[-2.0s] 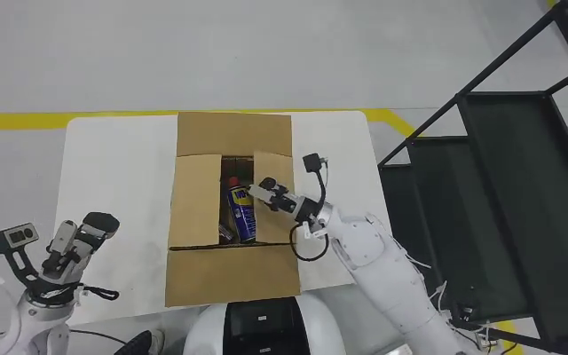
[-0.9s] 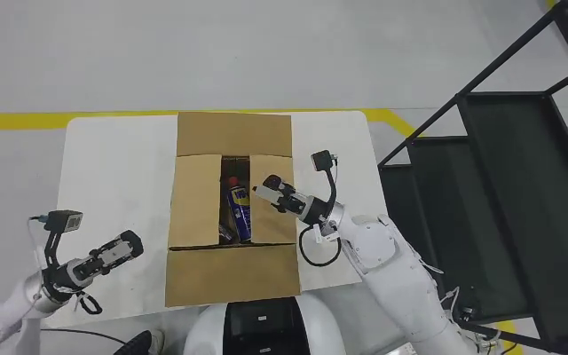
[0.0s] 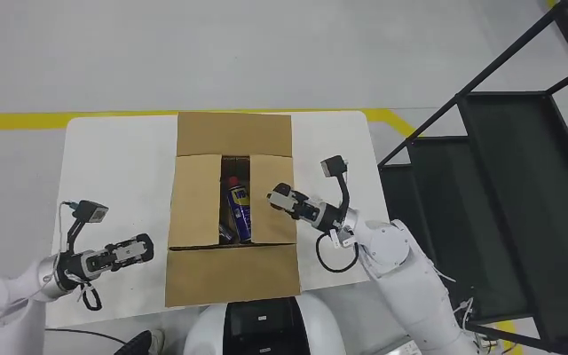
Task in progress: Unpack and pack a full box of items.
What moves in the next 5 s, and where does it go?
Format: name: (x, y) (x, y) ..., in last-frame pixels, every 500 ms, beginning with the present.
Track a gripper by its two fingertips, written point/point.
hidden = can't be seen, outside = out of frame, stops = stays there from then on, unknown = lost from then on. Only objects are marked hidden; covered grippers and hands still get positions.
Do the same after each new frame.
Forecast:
robot's left gripper: (157, 243)/(142, 248) (151, 238)/(142, 241) (161, 238)/(151, 242) (161, 230)/(147, 235) (154, 228)/(134, 233) (145, 230)/(118, 234) (143, 206)/(122, 200) (146, 200)/(117, 192) (150, 187)/(145, 177) (158, 173)/(149, 158) (159, 172)/(152, 158)
robot's right gripper: (271, 197)/(273, 192) (307, 210)/(312, 215) (294, 249)/(309, 255) (283, 271)/(291, 273) (288, 265)/(281, 261) (272, 230)/(271, 230) (261, 224)/(267, 224) stops

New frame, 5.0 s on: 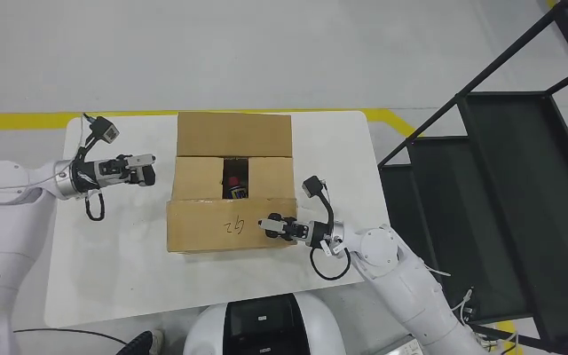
robot's left gripper: (159, 172)/(152, 158) (165, 149)/(171, 139) (175, 137)/(180, 124) (181, 132)/(184, 116) (175, 127)/(179, 109) (184, 129)/(188, 111) (189, 125)/(185, 110) (189, 136)/(177, 127) (194, 166)/(179, 157) (195, 183)/(184, 171) (196, 190)/(185, 173)

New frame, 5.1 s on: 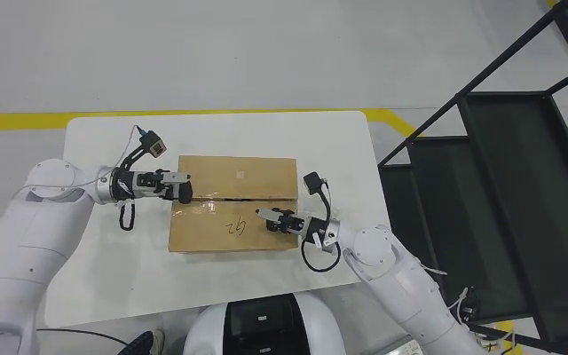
robot's right gripper: (258, 211)/(269, 217) (261, 208)/(269, 214) (276, 205)/(279, 211) (294, 203)/(289, 209) (294, 203)/(289, 209) (295, 203)/(289, 209) (323, 208)/(315, 219) (305, 224)/(305, 239) (311, 202)/(303, 227) (326, 190)/(306, 213) (340, 187)/(317, 204)

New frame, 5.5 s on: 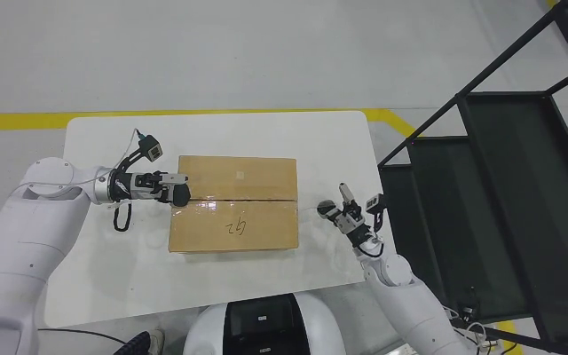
brown cardboard box: (234, 205) (234, 205) (234, 205) (234, 205) (234, 205) (233, 207) (229, 211) (224, 214) stops
clear packing tape strip: (320, 201) (320, 200) (320, 199) (321, 194) (309, 195) (299, 198) (288, 206) (278, 215) (271, 218) (261, 218) (256, 216)
robot's left gripper: (189, 197)/(185, 178) (189, 197)/(185, 178) (189, 197)/(185, 178) (189, 197)/(185, 178) (189, 197)/(185, 178) (192, 198)/(190, 179) (191, 199)/(190, 180) (191, 196)/(187, 178) (177, 182)/(159, 167) (115, 174)/(82, 157) (119, 181)/(89, 164)
robot's right gripper: (344, 183)/(321, 203) (345, 184)/(325, 202) (331, 188)/(330, 188) (328, 185)/(328, 185) (309, 190)/(309, 191) (291, 193)/(291, 193) (278, 202)/(278, 202) (265, 210)/(266, 210) (259, 214)/(268, 215) (230, 217)/(243, 217) (235, 206)/(245, 208)

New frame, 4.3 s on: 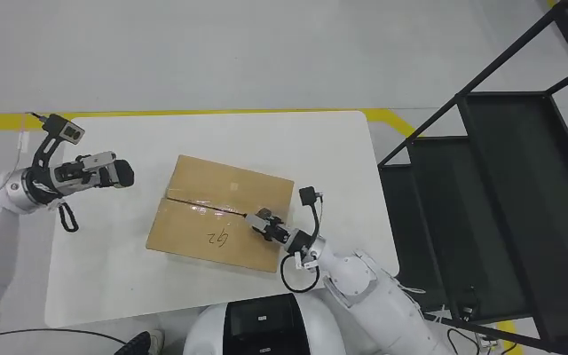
clear packing tape strip: (265, 218) (254, 217) (258, 214) (247, 214) (232, 211) (225, 208) stops
robot's left gripper: (138, 171)/(112, 156) (110, 180)/(77, 164) (122, 179)/(94, 162) (106, 179)/(73, 164) (90, 185)/(52, 171) (92, 188)/(55, 174) (90, 191)/(52, 178) (103, 189)/(69, 176) (126, 189)/(100, 177) (158, 216)/(153, 207) (164, 200)/(166, 190)
robot's right gripper: (246, 216)/(256, 216) (223, 210)/(237, 211) (247, 200)/(254, 204) (214, 201)/(228, 206) (182, 203)/(203, 205) (166, 194)/(190, 200) (150, 192)/(178, 200) (192, 177)/(200, 193) (298, 165)/(281, 178) (382, 160)/(346, 170) (386, 164)/(349, 172)

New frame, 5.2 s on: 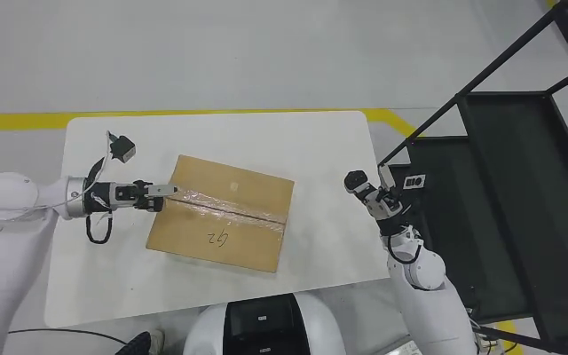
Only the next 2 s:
robot's left gripper: (169, 199)/(174, 190) (176, 192)/(190, 183) (173, 179)/(177, 169) (153, 168)/(142, 156) (153, 168)/(142, 156)

